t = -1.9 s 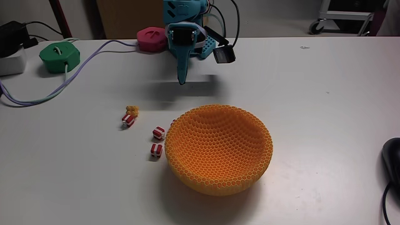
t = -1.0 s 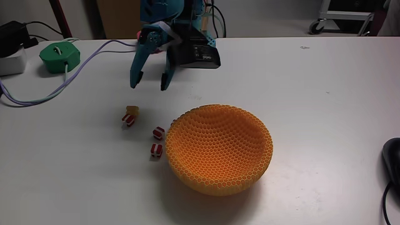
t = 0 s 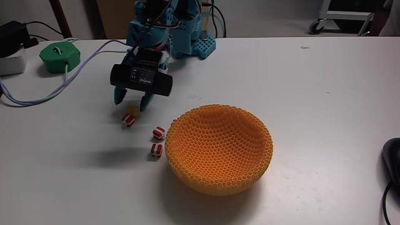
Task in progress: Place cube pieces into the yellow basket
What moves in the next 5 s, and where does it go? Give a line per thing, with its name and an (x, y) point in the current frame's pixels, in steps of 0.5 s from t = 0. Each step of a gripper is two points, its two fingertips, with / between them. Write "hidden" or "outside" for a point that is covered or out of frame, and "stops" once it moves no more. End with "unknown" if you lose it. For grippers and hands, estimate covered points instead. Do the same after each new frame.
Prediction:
yellow cube piece: (132, 111) (136, 113) (173, 111) (201, 140) (211, 158) (216, 157) (216, 157) (216, 157) (216, 155) (212, 157) (212, 157)
red and white cube: (128, 121) (128, 121) (126, 122) (126, 122) (126, 122) (127, 123) (128, 124) (145, 123) (210, 146) (224, 154) (224, 154)
teal robot gripper: (116, 104)/(141, 111) (127, 114)/(143, 117) (162, 117)/(181, 117) (153, 108)/(190, 113) (121, 104)/(160, 114) (115, 111)/(142, 119) (121, 121)/(136, 124) (140, 122)/(152, 124) (162, 119)/(198, 122) (116, 99)/(157, 110) (136, 117)/(168, 124)

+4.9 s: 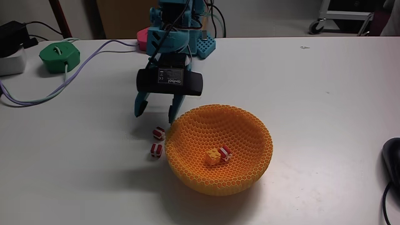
red and white cube: (224, 154) (224, 154) (224, 154) (224, 154) (223, 156) (223, 162) stops
red and white cube: (159, 133) (149, 125) (139, 118) (129, 110) (236, 137) (218, 150) stops
red and white cube: (176, 124) (178, 122) (180, 120) (181, 118) (181, 118) (181, 118) (181, 118) (181, 118) (183, 118) (179, 112) (184, 120)
teal robot gripper: (137, 117)/(171, 124) (131, 116)/(159, 122) (125, 116)/(146, 121) (119, 116)/(134, 120) (193, 122)/(234, 122) (138, 79)/(182, 87) (152, 96)/(191, 100) (167, 112)/(200, 112) (172, 119)/(200, 116) (170, 116)/(191, 114) (173, 107)/(198, 108)

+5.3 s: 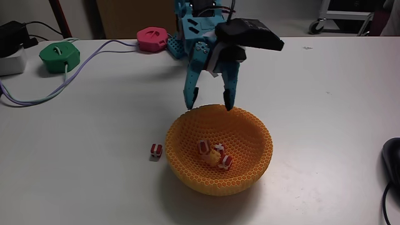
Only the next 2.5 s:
red and white cube: (156, 150) (156, 150) (156, 150) (156, 150) (149, 146) (123, 129)
teal robot gripper: (189, 109)/(229, 111) (130, 104)/(171, 114) (131, 128)/(163, 134) (134, 148)/(165, 150) (137, 151)/(156, 153) (115, 133)/(128, 137)

